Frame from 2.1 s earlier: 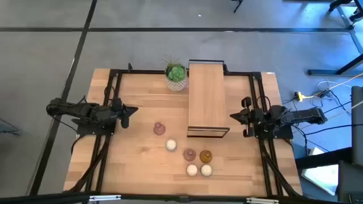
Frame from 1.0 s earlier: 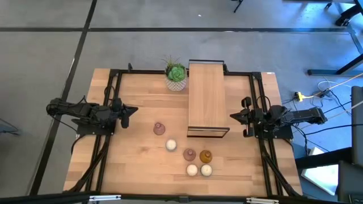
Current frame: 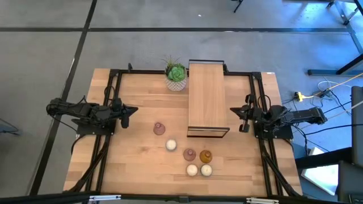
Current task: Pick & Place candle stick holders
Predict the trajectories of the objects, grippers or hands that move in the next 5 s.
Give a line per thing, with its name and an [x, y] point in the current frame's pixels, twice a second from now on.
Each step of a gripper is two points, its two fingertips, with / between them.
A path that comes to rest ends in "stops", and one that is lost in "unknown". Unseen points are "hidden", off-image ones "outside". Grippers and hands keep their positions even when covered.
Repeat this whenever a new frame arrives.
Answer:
robot's left gripper: [138, 109]/[138, 109] [138, 109]/[138, 109] [135, 96]/[135, 96] [137, 99]/[137, 99] [136, 99]/[136, 99] [137, 100]/[137, 100] [139, 102]/[139, 102] [141, 105]/[141, 105] [142, 110]/[142, 110] [143, 113]/[143, 113] [143, 114]/[143, 114]
robot's right gripper: [230, 109]/[230, 108] [233, 110]/[233, 110] [264, 96]/[264, 96] [277, 89]/[277, 89] [244, 114]/[244, 114] [228, 177]/[228, 177] [228, 183]/[228, 183] [212, 174]/[216, 174] [203, 172]/[209, 171] [210, 174]/[216, 173] [211, 167]/[217, 167]

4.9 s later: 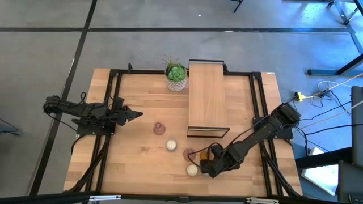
robot's right gripper: [211, 169]/[217, 168] [209, 168]/[216, 167] [209, 168]/[215, 167] [209, 170]/[214, 169] [209, 173]/[214, 172] [211, 172]/[216, 171] [214, 171]/[216, 170] [215, 170]/[216, 170] [215, 176]/[215, 176] [215, 153]/[215, 153] [205, 113]/[205, 113]

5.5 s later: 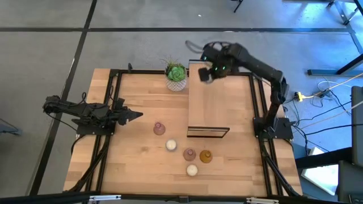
white candle in grey glass holder: [208, 79] [212, 76] [216, 74] stops
robot's left gripper: [143, 114]/[143, 114] [142, 108]/[142, 108] [142, 106]/[142, 106] [142, 107]/[142, 107] [142, 107]/[142, 107] [142, 107]/[142, 107] [142, 109]/[142, 109] [143, 114]/[143, 114] [142, 124]/[142, 124] [141, 126]/[141, 126] [140, 127]/[140, 128]
robot's right gripper: [215, 76]/[215, 76] [222, 67]/[222, 67] [220, 69]/[220, 69] [221, 71]/[221, 71] [220, 72]/[222, 71] [217, 69]/[219, 67] [202, 76]/[205, 74] [192, 118]/[193, 116] [191, 146]/[193, 143] [207, 165]/[210, 163] [208, 163]/[213, 161]

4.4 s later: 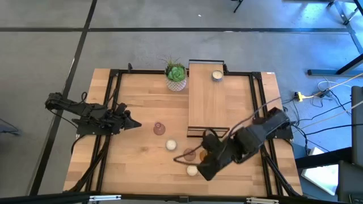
robot's right gripper: [207, 163]/[210, 160] [210, 164]/[214, 162] [197, 164]/[202, 163] [179, 173]/[183, 171] [171, 176]/[175, 175] [166, 161]/[169, 158] [158, 158]/[161, 154] [179, 161]/[183, 159] [180, 161]/[185, 158] [194, 156]/[201, 153] [201, 167]/[208, 163]

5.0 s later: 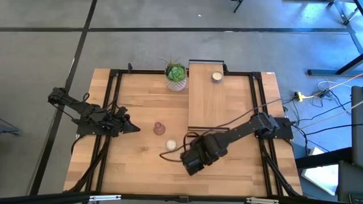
robot's right gripper: [201, 167]/[208, 163] [202, 179]/[209, 175] [190, 175]/[196, 171] [186, 164]/[190, 158] [187, 161]/[187, 154] [188, 162]/[189, 155] [189, 158]/[191, 151] [190, 160]/[191, 153] [189, 159]/[191, 154] stops

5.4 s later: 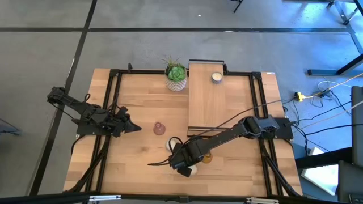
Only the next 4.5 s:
pink glass candlestick holder: hidden hidden hidden hidden hidden hidden hidden [195, 89] [200, 82] [208, 78]
robot's left gripper: [141, 129]/[141, 129] [141, 129]/[141, 129] [141, 129]/[141, 129] [141, 128]/[141, 129] [141, 128]/[141, 129] [142, 128]/[141, 128] [142, 126]/[142, 127] [143, 122]/[143, 122] [142, 117]/[143, 117] [142, 114]/[142, 114]
robot's right gripper: [188, 158]/[189, 156] [188, 159]/[189, 157] [188, 158]/[188, 156] [186, 157]/[187, 156] [186, 157]/[187, 156] [182, 149]/[182, 149] [182, 123]/[183, 122] [198, 88]/[199, 88] [203, 76]/[204, 75] [210, 74]/[210, 73]

